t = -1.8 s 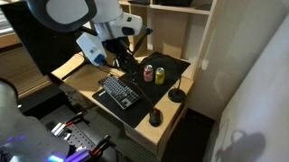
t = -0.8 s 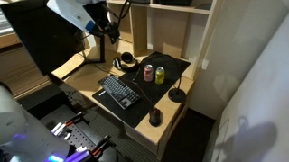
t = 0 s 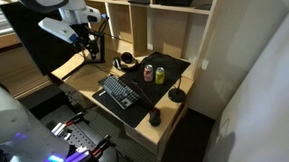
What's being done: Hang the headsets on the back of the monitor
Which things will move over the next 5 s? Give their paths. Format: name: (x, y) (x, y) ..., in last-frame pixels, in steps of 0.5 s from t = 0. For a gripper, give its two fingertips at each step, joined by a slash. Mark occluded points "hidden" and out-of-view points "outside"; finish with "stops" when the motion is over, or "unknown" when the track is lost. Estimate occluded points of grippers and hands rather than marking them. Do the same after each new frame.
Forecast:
gripper: (95, 58)/(81, 51) (101, 62)/(91, 57) (106, 61)/(98, 56) (114, 68)/(107, 62) (120, 67)/(115, 61) (123, 70)/(119, 64) (129, 69)/(125, 62) (128, 70)/(125, 63) (135, 73)/(131, 66) (135, 72)/(131, 66) (134, 71)/(132, 68)

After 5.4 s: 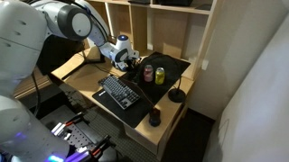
black and white headset: (125, 62) (123, 53) (120, 46) (117, 41) (113, 36) (108, 30) (102, 25) (98, 25) (96, 28) (95, 27) (93, 31)
gripper: (131, 70)/(130, 69) (131, 61)/(129, 60) (136, 43)/(134, 43) (135, 38)/(134, 38) (126, 31)/(124, 32) (124, 18)/(122, 19) (118, 17)/(117, 17) (110, 16)/(108, 16) (109, 25)/(108, 25) (107, 23)/(105, 24) (103, 24)/(101, 25)

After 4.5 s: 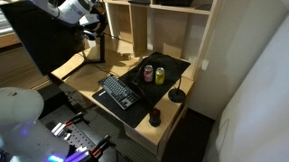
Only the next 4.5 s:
black and white headset: (94, 27) (93, 31) (93, 36) (92, 38) (92, 37) (95, 37) (99, 35) (99, 39) (98, 42) (97, 43)
gripper: (106, 23)/(105, 24) (102, 24)/(101, 25) (103, 31)/(101, 32) (103, 33)/(101, 34) (100, 30)/(99, 31) (101, 27)/(98, 28) (107, 20)/(100, 24) (104, 28)/(96, 30) (95, 39)/(90, 38) (96, 35)/(88, 32)

